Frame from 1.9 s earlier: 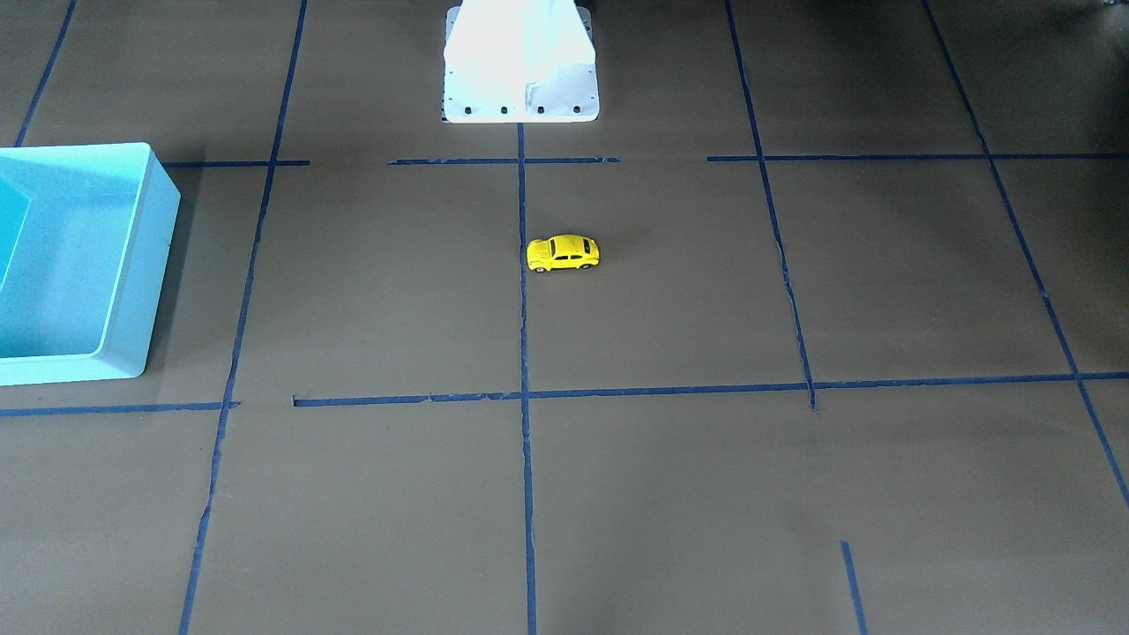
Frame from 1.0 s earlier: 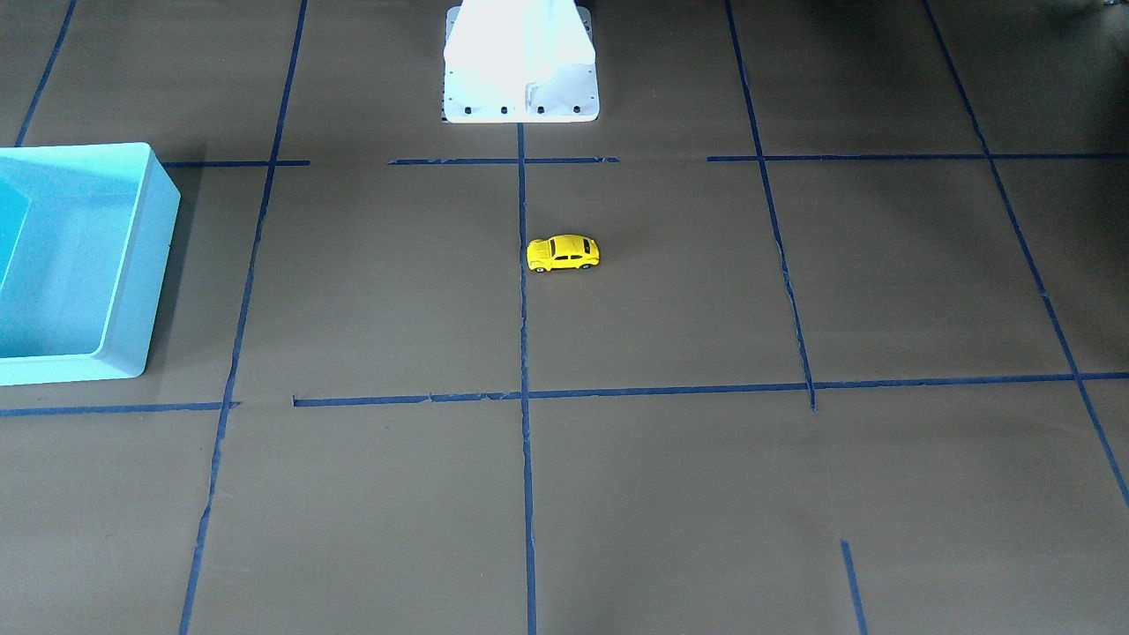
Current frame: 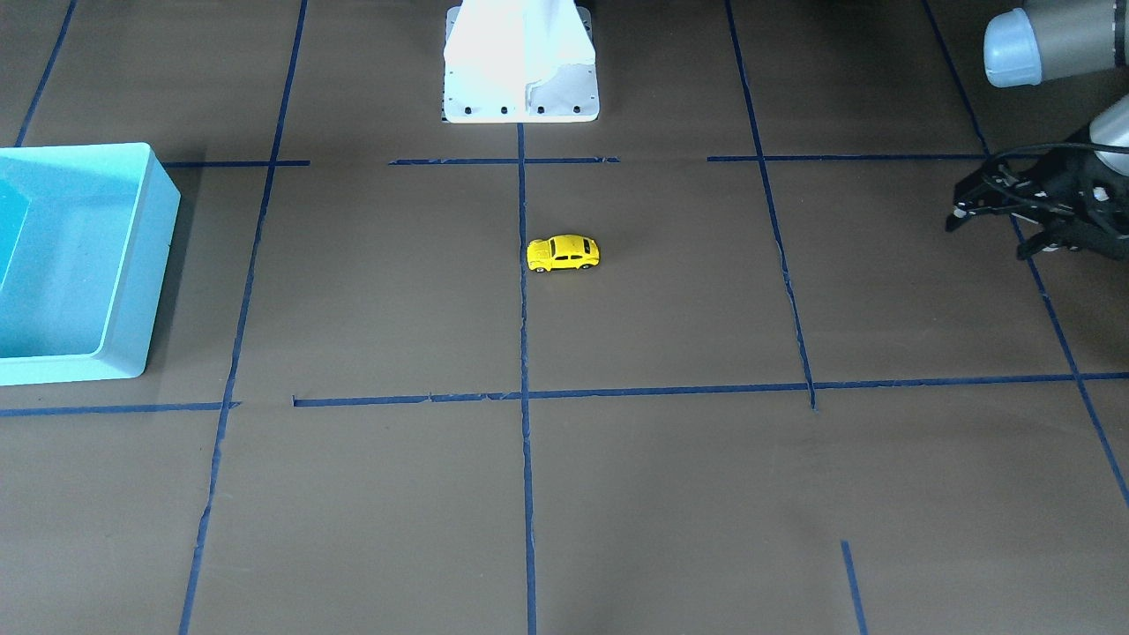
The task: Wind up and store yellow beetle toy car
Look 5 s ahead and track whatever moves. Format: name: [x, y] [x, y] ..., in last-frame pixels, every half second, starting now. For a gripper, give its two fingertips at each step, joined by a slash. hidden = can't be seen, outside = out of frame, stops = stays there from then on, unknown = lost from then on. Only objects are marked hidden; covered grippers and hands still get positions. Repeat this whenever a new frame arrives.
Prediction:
robot's left gripper: [1013, 255]/[947, 229] [834, 254]/[779, 211] [682, 224]/[643, 172] [558, 203]/[525, 147] [516, 197]/[493, 138] [534, 236]/[537, 179] [531, 270]/[534, 216] [532, 285]/[529, 234] [533, 277]/[530, 227] [539, 276]/[537, 227] [546, 276]/[543, 227]

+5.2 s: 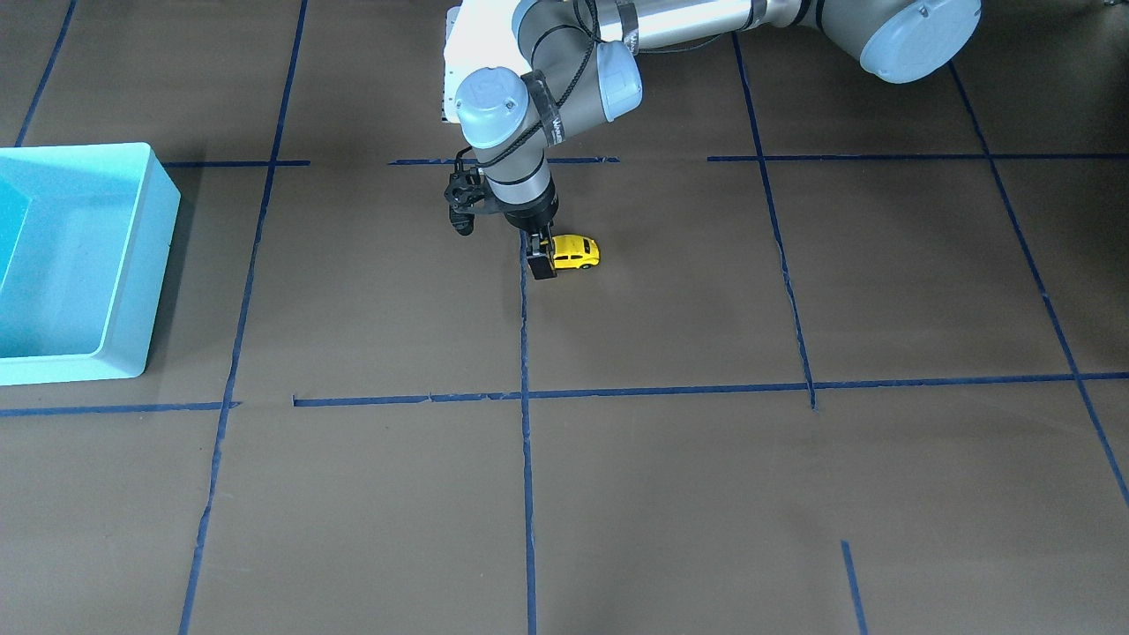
yellow beetle toy car: [563, 254] [554, 259] [545, 264] [535, 269] [525, 272] [516, 275] [514, 278] [517, 279] [522, 281] [530, 282] [540, 283]
robot's left gripper: [549, 276]/[546, 228] [549, 270]/[548, 244] [536, 279]/[535, 252] [511, 284]/[511, 256] [494, 284]/[494, 256] [496, 292]/[497, 264] [496, 293]/[496, 265] [500, 293]/[500, 265] [508, 296]/[507, 268] [515, 299]/[514, 271] [523, 301]/[522, 273]

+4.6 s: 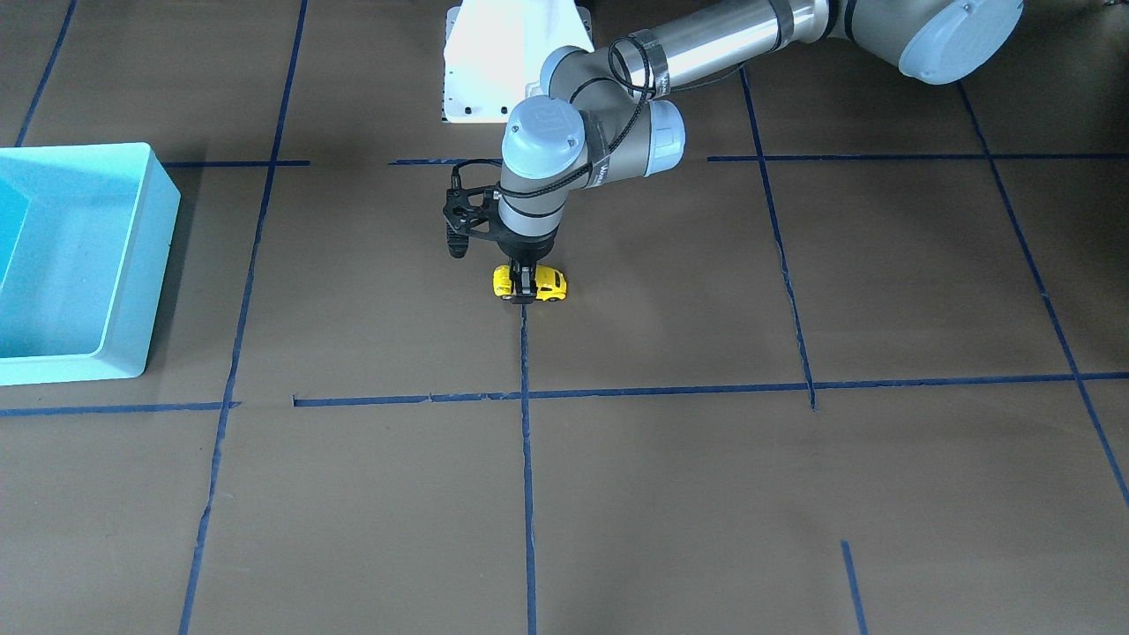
yellow beetle toy car: [531, 282] [541, 283] [552, 284] [563, 284] [574, 283] [585, 282] [595, 282] [606, 282] stops
robot's left gripper: [516, 300]/[515, 271] [525, 302]/[523, 273] [537, 302]/[535, 274] [550, 301]/[548, 273] [566, 301]/[563, 273] [575, 300]/[572, 272] [589, 300]/[586, 272] [596, 300]/[593, 273] [603, 300]/[600, 272] stops

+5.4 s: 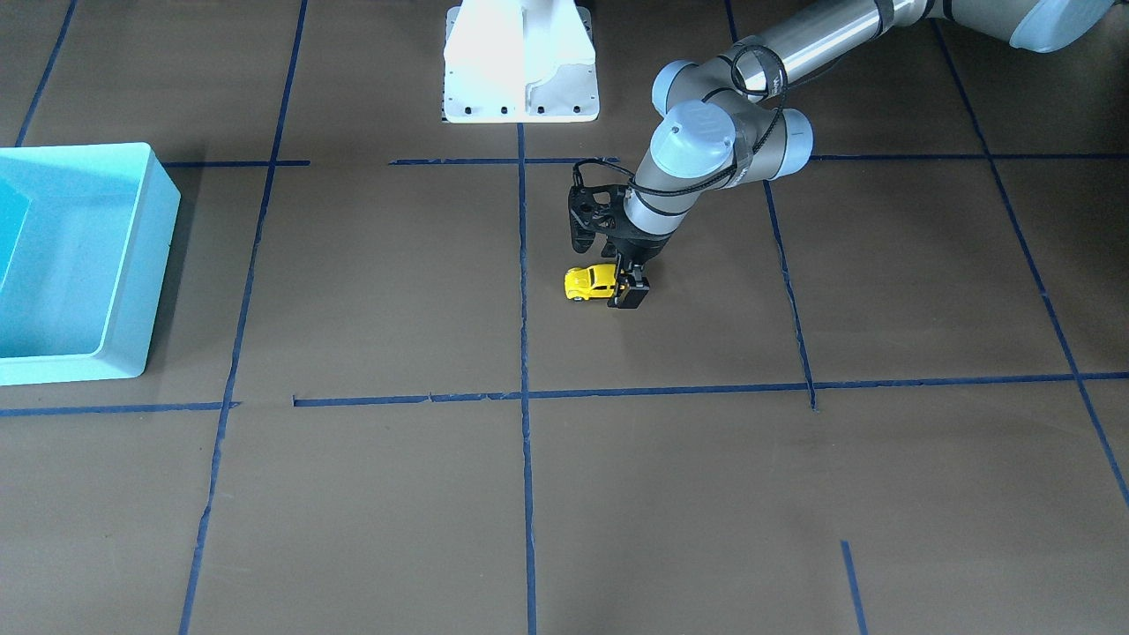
yellow beetle toy car: [600, 282] [454, 290] [308, 298] [205, 303] stops
robot's left gripper: [612, 304]/[606, 261] [614, 306]/[608, 256] [626, 313]/[618, 262] [694, 346]/[676, 292] [731, 327]/[710, 272] [759, 317]/[737, 264] [798, 309]/[773, 258] [863, 298]/[831, 249] [979, 289]/[933, 247] [1121, 290]/[1057, 263] outside
robot's right gripper: outside outside outside outside outside outside outside outside [78, 240]/[4, 278] [162, 243]/[110, 293] [184, 244]/[153, 297]

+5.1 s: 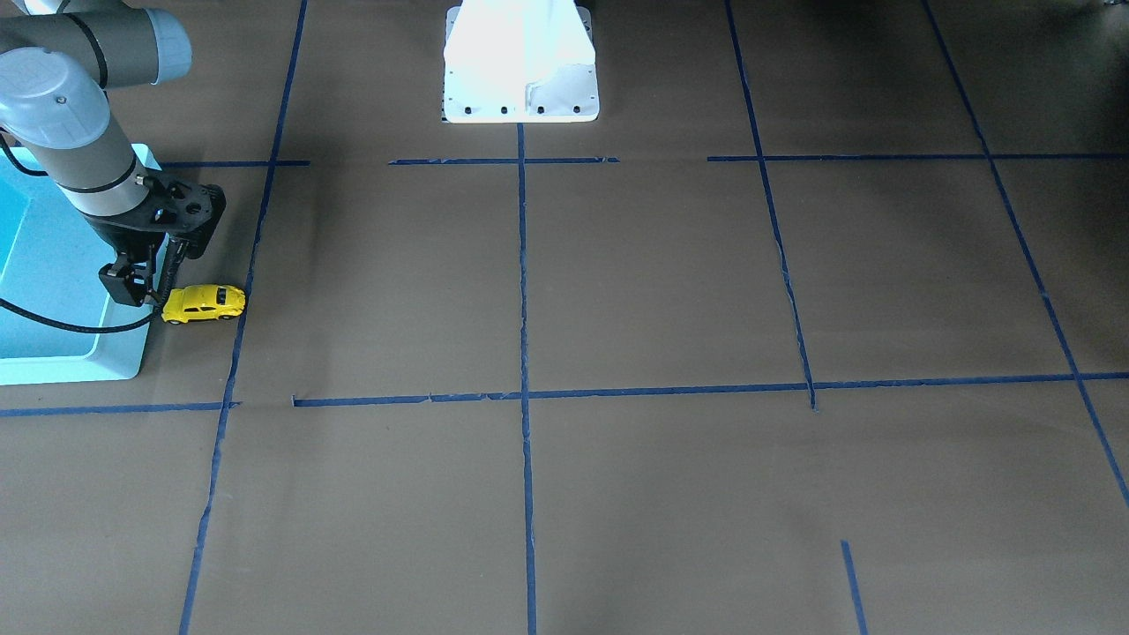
yellow beetle toy car: [205, 303] [205, 303] [205, 303] [205, 303] [205, 303] [199, 294] [191, 279] [183, 264] [135, 259] [84, 255] [45, 252]
robot's right gripper: [187, 244]/[158, 297] [202, 258]/[182, 312] [209, 277]/[192, 332] [211, 278]/[195, 332] [209, 278]/[194, 332] [213, 280]/[199, 329] [214, 292]/[207, 318] [196, 256]/[186, 284] [117, 201]/[105, 229] [56, 209]/[48, 237] [57, 239]/[47, 265]

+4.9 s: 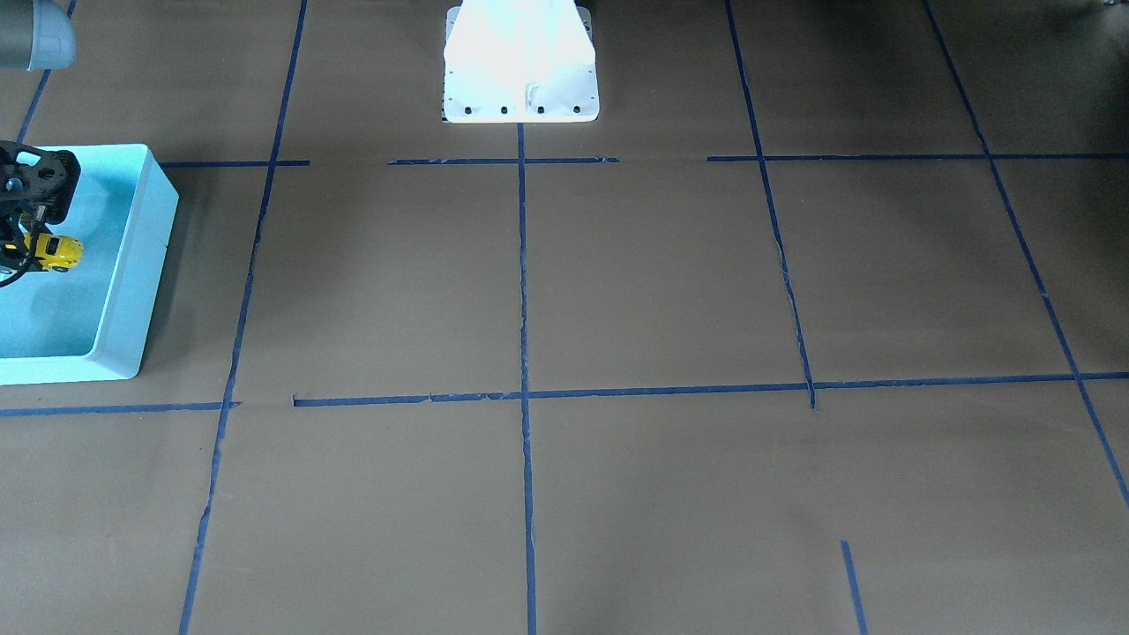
yellow beetle toy car: [42, 252] [55, 254] [64, 256] [70, 259] stops
robot's right gripper: [57, 238]/[47, 264] [68, 241]/[60, 267] [79, 242]/[72, 268] [80, 242]/[73, 270] [84, 223]/[70, 276] [43, 188]/[15, 244] outside outside outside outside outside

